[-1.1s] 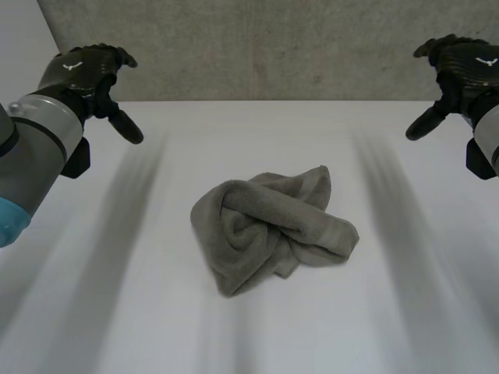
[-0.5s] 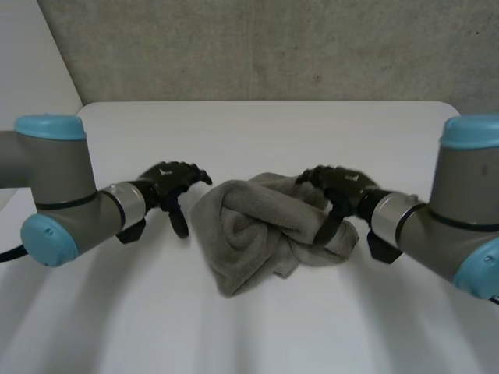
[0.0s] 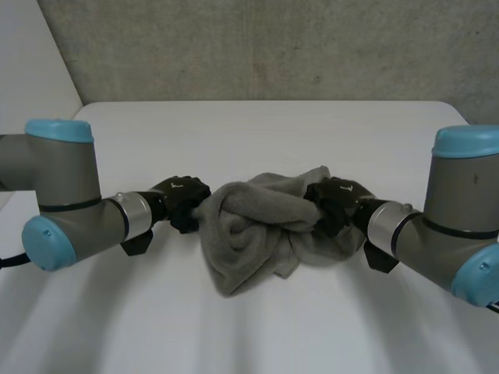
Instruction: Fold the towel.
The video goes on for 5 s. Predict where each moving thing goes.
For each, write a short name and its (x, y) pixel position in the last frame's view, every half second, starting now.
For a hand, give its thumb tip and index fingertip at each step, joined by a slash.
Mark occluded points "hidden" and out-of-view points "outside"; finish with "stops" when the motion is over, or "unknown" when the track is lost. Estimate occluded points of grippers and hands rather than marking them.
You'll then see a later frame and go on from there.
gray towel: (271, 226) (259, 144) (248, 157) (245, 194) (244, 201) (242, 208) (242, 210) (242, 209) (242, 209) (253, 205) (264, 211)
left black robot hand: (193, 226)/(206, 201) (163, 132)/(178, 107) (153, 189)/(169, 162) (143, 253)/(164, 219) (123, 265)/(148, 220) (102, 278)/(133, 221) (98, 278)/(127, 223) (105, 269)/(129, 227) (112, 261)/(131, 231) (87, 228)/(104, 199) (99, 201)/(114, 174)
right black robot hand: (321, 230)/(309, 199) (352, 123)/(334, 87) (371, 163)/(352, 125) (374, 214)/(356, 179) (382, 220)/(363, 186) (389, 225)/(370, 192) (392, 229)/(372, 196) (392, 230)/(371, 198) (391, 232)/(371, 200) (419, 225)/(395, 192) (422, 211)/(400, 183)

